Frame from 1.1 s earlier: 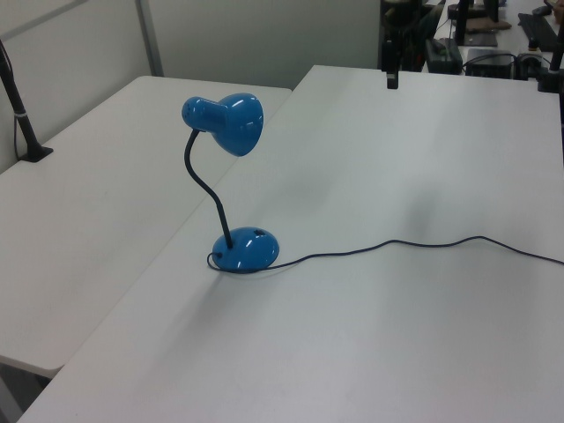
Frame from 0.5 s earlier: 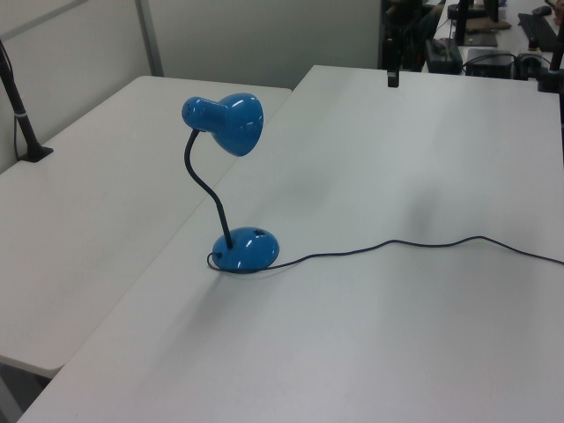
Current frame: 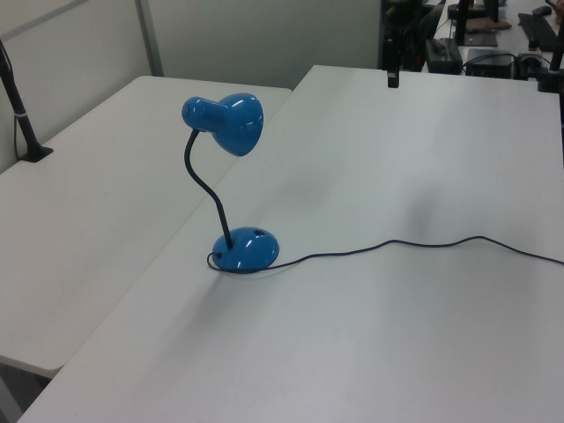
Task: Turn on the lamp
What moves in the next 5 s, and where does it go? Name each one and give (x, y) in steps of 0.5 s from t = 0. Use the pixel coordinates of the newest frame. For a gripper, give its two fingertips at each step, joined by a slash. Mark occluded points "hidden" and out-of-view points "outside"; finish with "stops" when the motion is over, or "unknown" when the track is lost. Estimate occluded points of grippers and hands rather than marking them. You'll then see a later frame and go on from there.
gripper: (410, 70)/(396, 87) (400, 89)/(399, 98) (340, 141)/(340, 141) (302, 191)/(302, 191) (275, 214)/(275, 214) (263, 224)/(263, 224) (261, 232)/(261, 233) (258, 233)/(258, 233) (260, 233)/(260, 234) (260, 235)/(261, 235) (253, 234)/(253, 234)

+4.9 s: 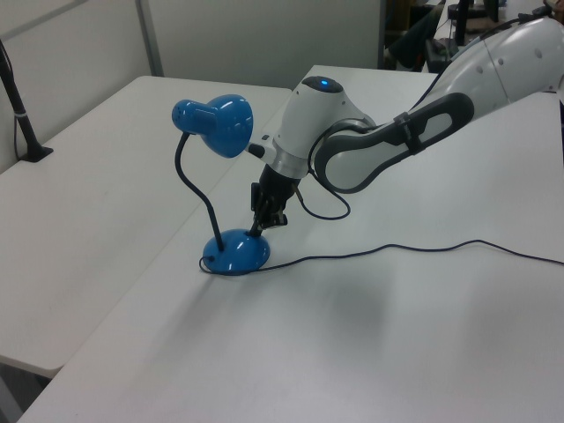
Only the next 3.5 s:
gripper: (255, 234)/(255, 234) (251, 234)/(251, 234) (244, 226)/(244, 226) (239, 230)/(239, 230) (237, 227)/(237, 228) (274, 195)/(274, 196) (361, 131)/(361, 132) (400, 80)/(389, 97)

